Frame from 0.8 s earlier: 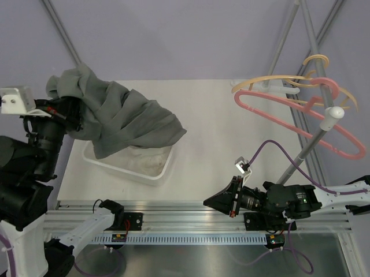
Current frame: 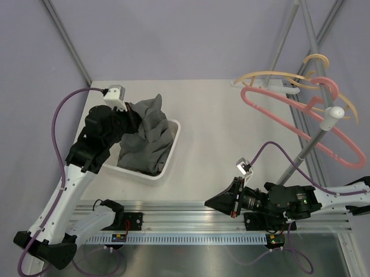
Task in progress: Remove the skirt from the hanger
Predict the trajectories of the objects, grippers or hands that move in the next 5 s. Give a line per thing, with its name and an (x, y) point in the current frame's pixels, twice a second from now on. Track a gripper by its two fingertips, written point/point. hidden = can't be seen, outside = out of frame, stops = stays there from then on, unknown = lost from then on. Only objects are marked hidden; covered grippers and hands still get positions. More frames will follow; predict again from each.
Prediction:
grey skirt: (146, 138) (144, 138) (147, 139) (152, 138) (154, 139) (153, 140) (154, 140) (153, 140) (152, 142) (150, 147) (155, 144)
white plastic bin: (132, 145) (132, 145) (132, 145) (132, 145) (132, 145) (132, 145) (135, 145) (135, 145) (136, 146) (136, 146) (139, 147)
robot's left gripper: (141, 115)/(141, 115) (131, 138)/(133, 138) (142, 136)/(154, 129) (179, 136)/(196, 142) (138, 139)/(159, 139) (149, 147)/(150, 147) (150, 156)/(160, 150) (130, 135)/(148, 126) (154, 133)/(161, 131) (152, 155)/(153, 155) (143, 154)/(159, 145)
robot's right gripper: (205, 203)/(205, 203) (200, 205)/(200, 205) (187, 202)/(197, 194) (194, 186)/(213, 180) (200, 184)/(218, 178) (199, 185)/(217, 180) (201, 186)/(218, 181) (198, 187)/(215, 182) (200, 187)/(217, 181) (199, 187)/(216, 181) (197, 189)/(214, 183)

